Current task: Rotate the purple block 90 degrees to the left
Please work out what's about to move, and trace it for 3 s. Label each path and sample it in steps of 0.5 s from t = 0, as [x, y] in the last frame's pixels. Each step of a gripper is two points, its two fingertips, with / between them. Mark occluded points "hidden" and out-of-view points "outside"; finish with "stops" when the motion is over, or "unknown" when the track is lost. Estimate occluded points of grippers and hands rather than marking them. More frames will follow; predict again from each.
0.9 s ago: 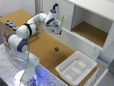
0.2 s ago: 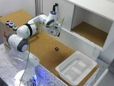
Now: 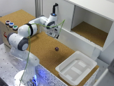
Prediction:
gripper: [55, 36]/[49, 34] [58, 44]/[54, 40] [59, 47]/[56, 43] [59, 49]/[55, 45] [59, 49]/[55, 45] [58, 48]/[57, 47] [58, 46]/[55, 45]

